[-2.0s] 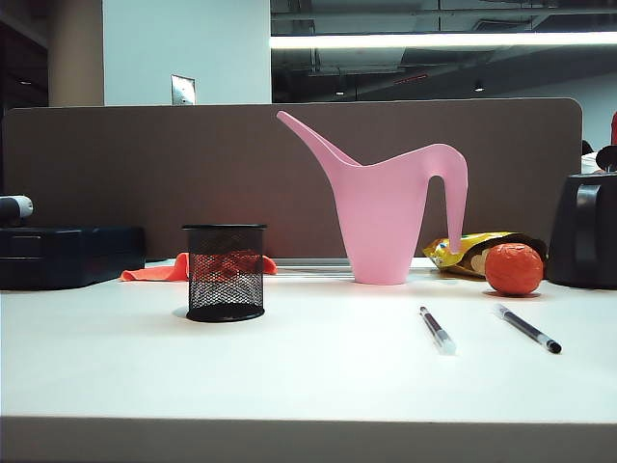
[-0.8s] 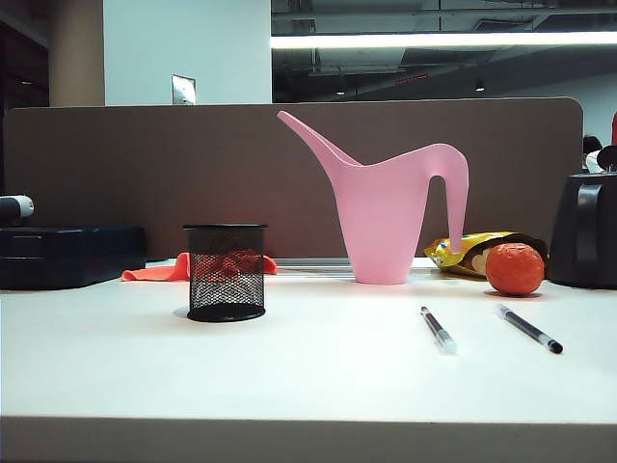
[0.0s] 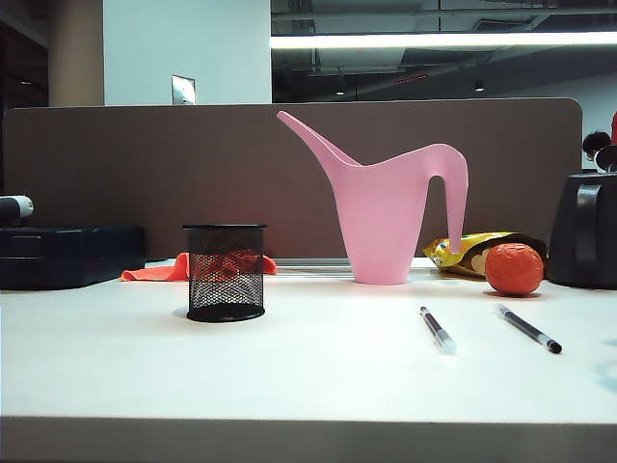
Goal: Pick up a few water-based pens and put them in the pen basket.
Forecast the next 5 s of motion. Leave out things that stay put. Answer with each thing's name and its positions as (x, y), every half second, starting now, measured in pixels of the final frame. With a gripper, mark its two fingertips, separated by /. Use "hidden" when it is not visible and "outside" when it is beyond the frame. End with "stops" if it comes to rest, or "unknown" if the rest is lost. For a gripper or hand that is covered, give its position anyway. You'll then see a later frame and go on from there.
black pen with clear cap: (529, 328) (529, 328) (529, 328) (529, 328) (530, 328) (534, 327) (511, 308) (418, 175) (310, 101) (246, 128) (232, 187)
robot's right gripper: outside (531, 162)/(599, 187) (491, 267)/(560, 281) (492, 311)/(559, 318) (493, 320)/(549, 326) (519, 326)/(526, 326) (499, 321)/(504, 322) (403, 162)/(406, 164) (303, 84)/(306, 86) (239, 112)/(242, 114) (228, 169)/(231, 171)

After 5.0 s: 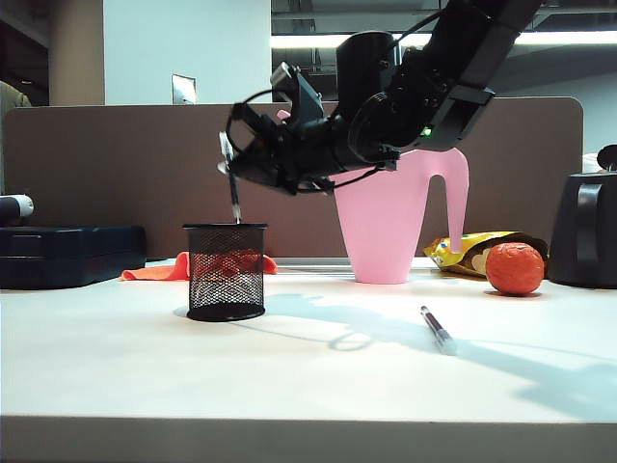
black pen with clear cap: (232, 184) (216, 242) (216, 251) stops
black pen with clear cap: (438, 330) (438, 330) (438, 330) (438, 330) (438, 330) (439, 330) (440, 330) (386, 251) (313, 173) (261, 151) (228, 188)
robot's right gripper: (228, 167)/(231, 169) (223, 172)/(233, 179) (262, 131)/(264, 132) (361, 176)/(364, 177) (404, 263)/(437, 267) (414, 325)/(447, 326) (425, 327)/(431, 328) (363, 225)/(367, 227) (294, 108)/(297, 110) (254, 106)/(257, 108) (228, 158)/(231, 160)

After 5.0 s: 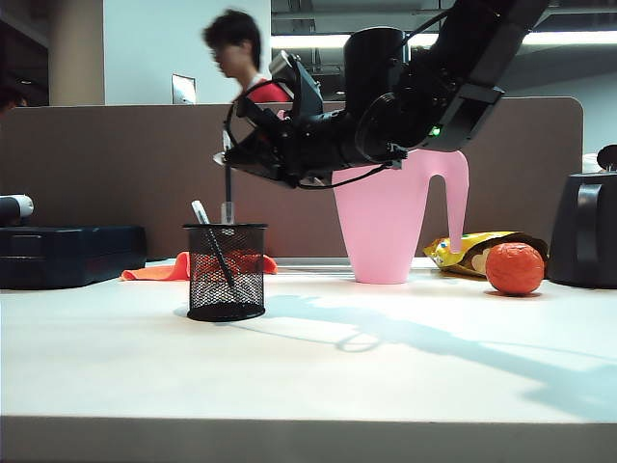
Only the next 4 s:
black pen with clear cap: (228, 185) (227, 238) (227, 258) stops
robot's right gripper: (227, 157)/(230, 159) (228, 178)/(241, 186) (290, 112)/(292, 113) (455, 91)/(457, 91) (613, 59)/(615, 59) outside outside outside outside

